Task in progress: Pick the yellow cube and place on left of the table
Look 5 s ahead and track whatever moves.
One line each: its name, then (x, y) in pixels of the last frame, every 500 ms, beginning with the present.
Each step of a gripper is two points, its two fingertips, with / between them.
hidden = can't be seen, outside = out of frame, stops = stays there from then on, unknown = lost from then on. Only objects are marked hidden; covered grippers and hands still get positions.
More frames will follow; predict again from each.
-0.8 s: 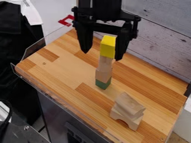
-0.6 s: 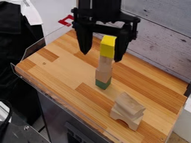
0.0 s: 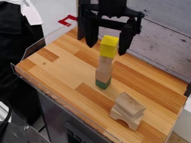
yellow cube: (109, 47) (109, 47) (109, 47) (107, 46) (105, 41) (93, 33) (64, 36) (54, 46) (58, 52) (61, 58) (62, 58)
black robot gripper: (91, 47)/(121, 55) (90, 44)/(119, 53) (89, 45)/(117, 53) (91, 49)/(114, 55) (92, 46)/(111, 50) (81, 39)/(100, 43) (53, 42)/(67, 45) (44, 51)/(57, 54) (48, 58)/(61, 62) (50, 63)/(66, 67) (45, 38)/(67, 45)

